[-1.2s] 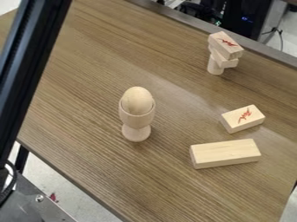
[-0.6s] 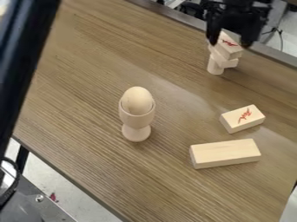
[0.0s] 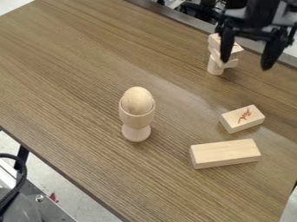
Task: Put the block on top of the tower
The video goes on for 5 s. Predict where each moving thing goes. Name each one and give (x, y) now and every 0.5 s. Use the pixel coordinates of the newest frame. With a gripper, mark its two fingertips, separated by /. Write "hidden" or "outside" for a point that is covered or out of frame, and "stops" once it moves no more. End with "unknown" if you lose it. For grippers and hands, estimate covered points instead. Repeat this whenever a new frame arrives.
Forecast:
small wooden block with red mark: (243, 119) (243, 119) (242, 118) (242, 118) (242, 118) (248, 104) (254, 90) (253, 62) (246, 36) (235, 31) (229, 37)
black robot gripper: (225, 62)/(265, 70) (222, 100)/(262, 116) (221, 105)/(259, 121) (220, 109)/(256, 126) (220, 114)/(253, 132) (230, 102)/(260, 116) (240, 89)/(267, 100) (241, 62)/(266, 70) (234, 36)/(258, 43) (225, 33)/(247, 39) (217, 36)/(242, 42)

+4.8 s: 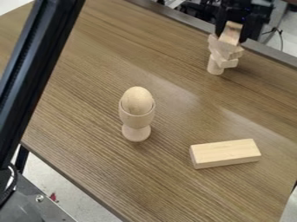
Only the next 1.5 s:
black robot gripper: (219, 37)/(242, 43) (215, 35)/(242, 42) (210, 34)/(242, 41) (207, 32)/(243, 40)

